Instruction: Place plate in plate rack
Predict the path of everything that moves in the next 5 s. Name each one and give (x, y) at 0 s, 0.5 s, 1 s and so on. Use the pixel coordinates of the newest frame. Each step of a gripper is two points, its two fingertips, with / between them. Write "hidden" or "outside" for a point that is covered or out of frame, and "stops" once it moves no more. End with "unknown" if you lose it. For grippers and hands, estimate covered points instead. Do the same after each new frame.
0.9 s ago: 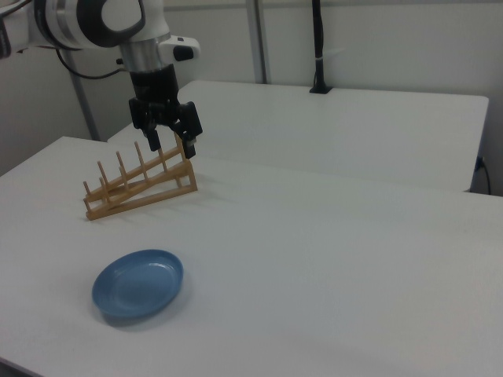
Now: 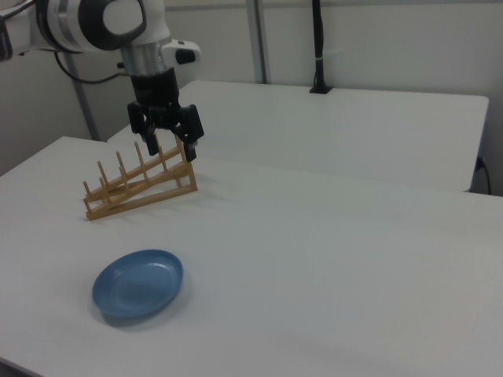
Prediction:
blue plate: (138, 284) (138, 284) (138, 284) (138, 284) (138, 281) (138, 278) (138, 276) (135, 227) (131, 176) (121, 140) (123, 123)
gripper: (191, 159)/(157, 154) (190, 184)/(151, 183) (194, 232)/(157, 234) (189, 264)/(165, 266) (188, 272)/(167, 274) (184, 275)/(173, 276) (181, 268)/(179, 268) (185, 227)/(184, 227) (167, 166)/(165, 166) (147, 132)/(145, 132) (144, 109)/(143, 109)

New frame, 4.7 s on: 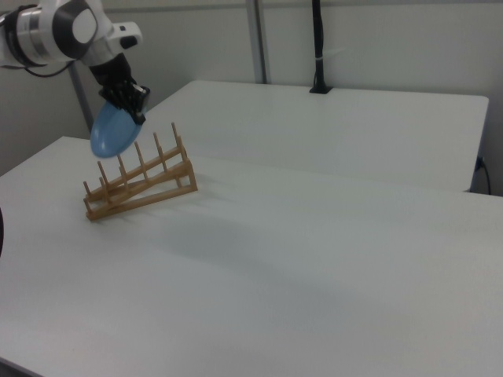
blue plate: (116, 126) (127, 122) (138, 118) (148, 114) (149, 128) (149, 140) stops
gripper: (143, 121)/(141, 121) (146, 103)/(145, 103) (156, 104)/(156, 104) (157, 117)/(156, 117) (155, 135)/(154, 135) (157, 142)/(154, 142) (160, 139)/(150, 139) (152, 124)/(137, 120) (147, 122)/(127, 118) (160, 131)/(132, 127) (179, 141)/(149, 132)

